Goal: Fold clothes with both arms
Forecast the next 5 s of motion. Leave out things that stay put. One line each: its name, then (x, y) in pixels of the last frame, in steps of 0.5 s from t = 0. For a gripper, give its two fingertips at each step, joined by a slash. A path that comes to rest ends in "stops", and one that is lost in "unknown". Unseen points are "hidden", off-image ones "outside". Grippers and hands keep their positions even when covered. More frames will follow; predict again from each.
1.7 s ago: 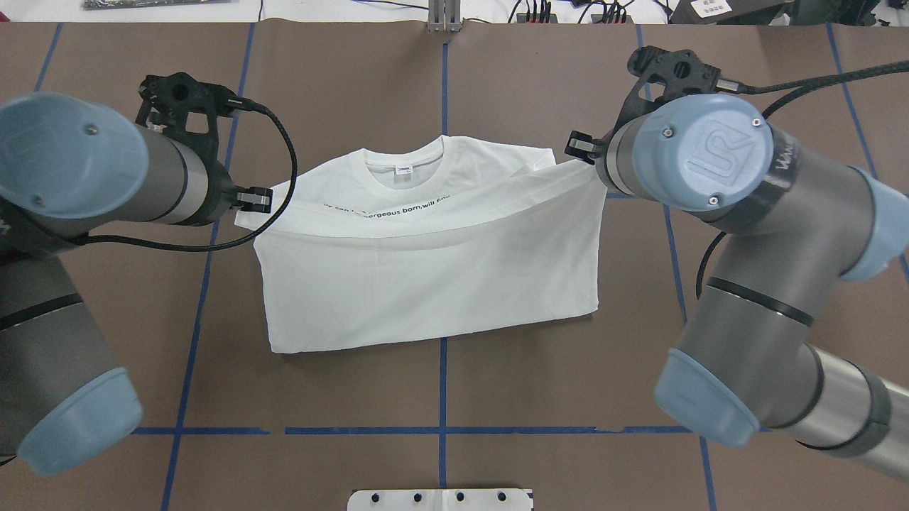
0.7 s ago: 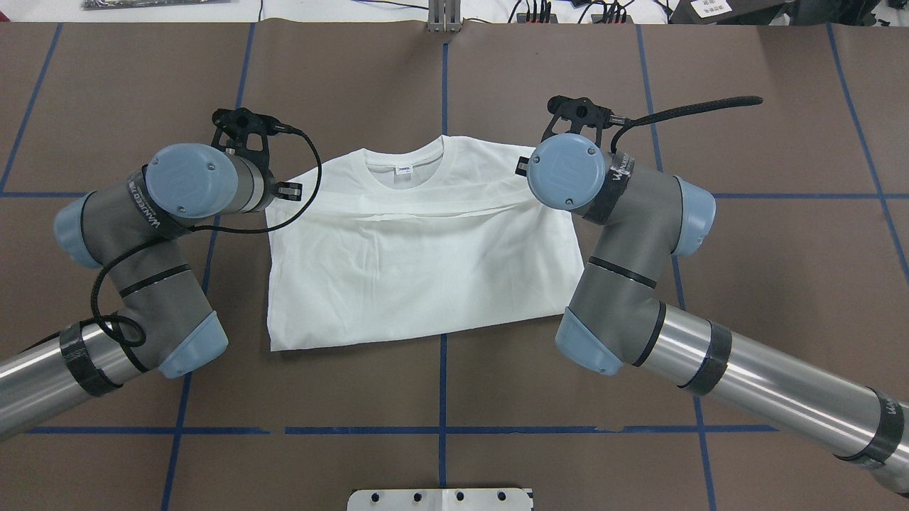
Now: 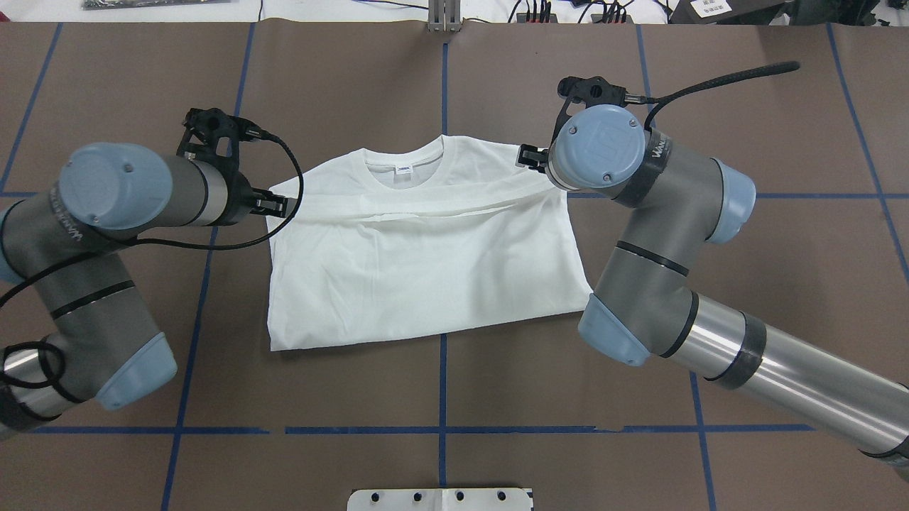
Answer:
white t-shirt: (426, 243) (426, 243) (426, 243) (426, 243) (426, 243) (410, 236) (352, 222) (328, 192) stops
robot's left gripper: (252, 197)/(288, 206) (231, 274)/(282, 285) (255, 319)/(299, 326) (278, 330)/(293, 332) (286, 332)/(287, 332) (252, 278)/(253, 278) (187, 167)/(188, 167) (209, 76)/(209, 77) (210, 69)/(232, 78) (188, 76)/(235, 96) (185, 78)/(233, 98)
robot's right gripper: (537, 165)/(583, 175) (540, 163)/(594, 174) (541, 164)/(595, 174) (542, 164)/(596, 174) (542, 164)/(596, 175) (542, 168)/(596, 178) (539, 174)/(592, 184) (530, 178)/(584, 188) (510, 186)/(563, 198) (442, 193)/(485, 217) (428, 218)/(461, 245)

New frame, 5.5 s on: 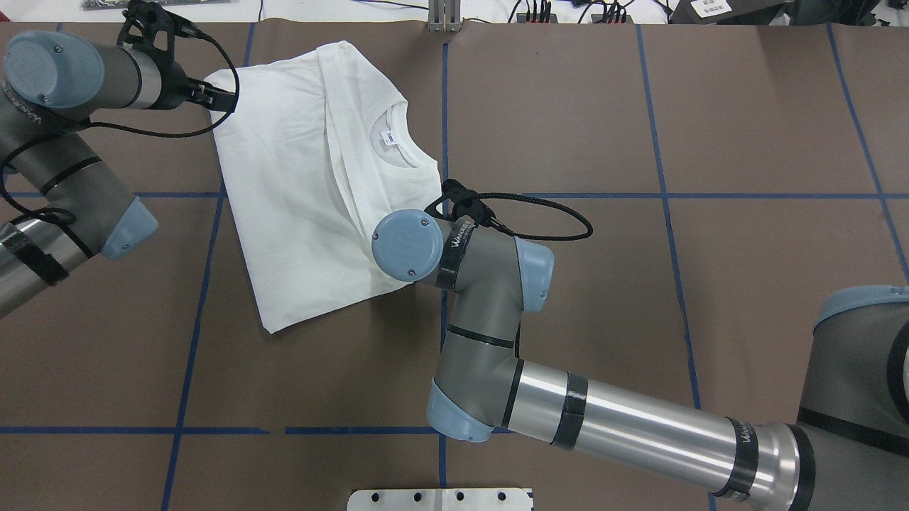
white t-shirt: (325, 186) (325, 186) (325, 186) (331, 189) (379, 216) (422, 242) (433, 260) stops
robot's right gripper: (428, 241)/(458, 266) (430, 247)/(457, 271) (431, 249)/(447, 263) (435, 250)/(436, 251) (495, 251)/(496, 252) (541, 328)/(543, 330) (538, 361)/(547, 366) (508, 295)/(561, 315) (462, 235)/(517, 250) (426, 227)/(473, 239) (434, 239)/(451, 241)

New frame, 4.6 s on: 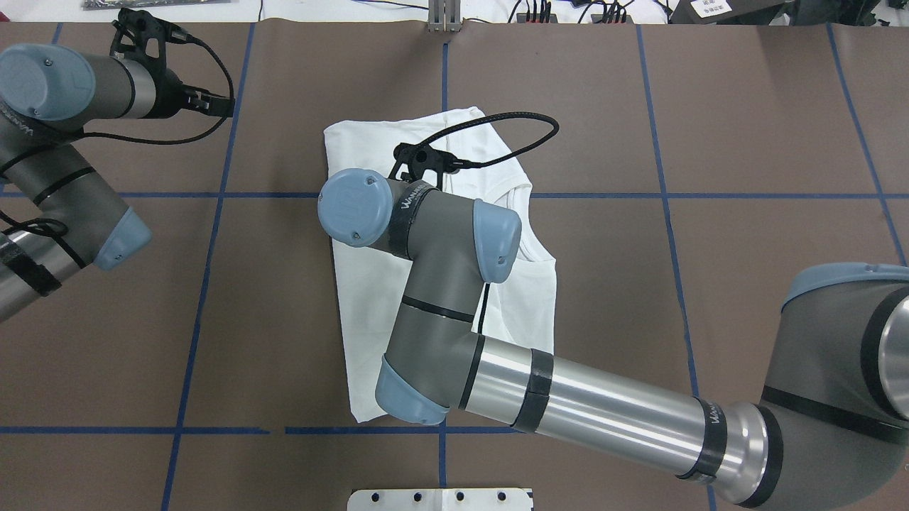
robot's left gripper: (184, 88)/(232, 104) (183, 89)/(232, 105) (183, 90)/(231, 106) (183, 90)/(231, 107) (183, 91)/(231, 107) (185, 93)/(233, 109) (193, 99)/(240, 115) (205, 132)/(250, 146) (270, 249)/(314, 254) (316, 333)/(367, 335) (341, 387)/(391, 387)
robot's right gripper: (424, 228)/(466, 239) (436, 241)/(453, 242) (450, 245)/(459, 245) (464, 237)/(464, 237) (532, 230)/(532, 230) (532, 231)/(559, 229) (507, 228)/(564, 228) (552, 252)/(607, 255) (585, 270)/(637, 278) stops

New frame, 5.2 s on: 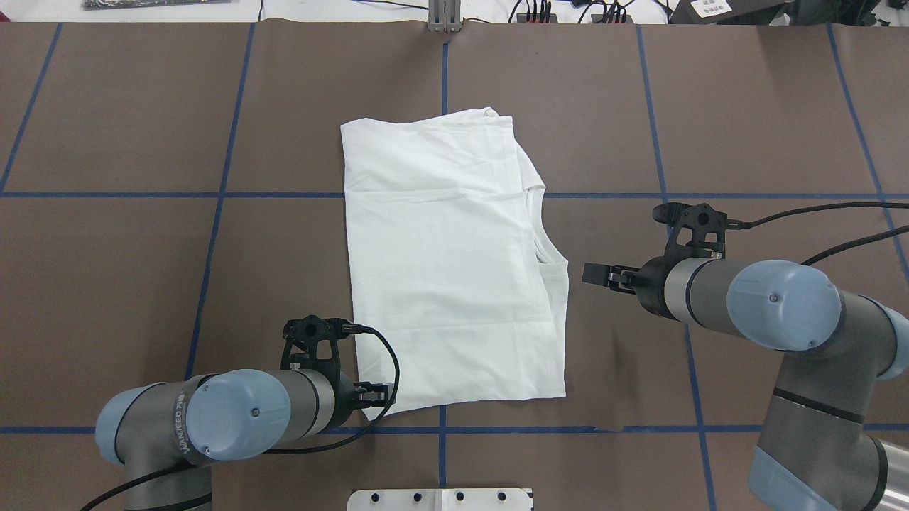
robot's left gripper: (344, 390)/(389, 390) (349, 395)/(387, 396) (356, 399)/(388, 399) (362, 401)/(389, 401) (378, 401)/(379, 401) stops
robot's right gripper: (588, 273)/(640, 283) (588, 274)/(640, 283) (588, 273)/(640, 282) (588, 274)/(640, 283) (584, 278)/(636, 288) (567, 300)/(612, 324) (530, 333)/(562, 359) (526, 340)/(559, 366) (524, 347)/(559, 374) (517, 357)/(552, 386) (516, 360)/(551, 389)

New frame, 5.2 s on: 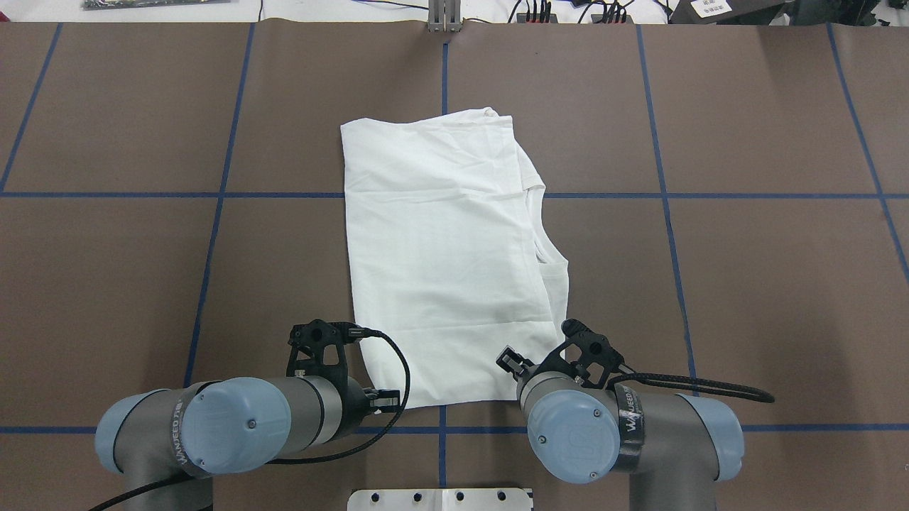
white t-shirt: (450, 265) (450, 265) (450, 265) (450, 265) (450, 264) (453, 271) (465, 301) (472, 306) (467, 277) (463, 255) (463, 244)
robot's left gripper: (382, 396)/(383, 396) (383, 395)/(383, 395) (383, 395)/(383, 395) (384, 395)/(384, 395) (385, 395)/(385, 395) (390, 395)/(390, 395) (373, 408)/(374, 408) (365, 358)/(366, 358) (382, 240)/(383, 240) (399, 173)/(399, 173) (378, 167)/(379, 167)
robot's right gripper: (516, 361)/(551, 390) (515, 365)/(549, 393) (514, 364)/(546, 390) (511, 357)/(535, 378) (520, 356)/(523, 360) (525, 350)/(528, 353) (554, 399)/(559, 403) (544, 370)/(549, 374) (528, 263)/(533, 267) (510, 193)/(514, 196) (504, 179)/(508, 181)

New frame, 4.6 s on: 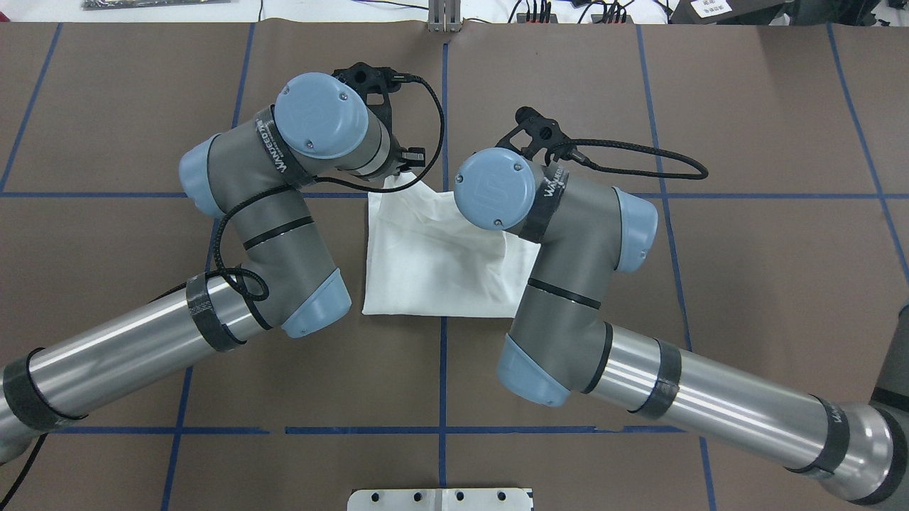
robot's left gripper: (395, 170)/(395, 170) (375, 168)/(376, 168) (332, 164)/(365, 171) (294, 157)/(342, 172) (292, 155)/(340, 170) (290, 152)/(339, 167) (288, 157)/(336, 171) (280, 159)/(329, 174) (169, 136)/(222, 164) outside outside
robot's right gripper: (506, 187)/(510, 190) (505, 179)/(509, 182) (482, 163)/(515, 180) (439, 213)/(488, 232) (450, 217)/(498, 231) (494, 152)/(538, 165) (519, 102)/(565, 113) (521, 106)/(572, 113) (635, 114)/(692, 111) (828, 122)/(887, 108) outside

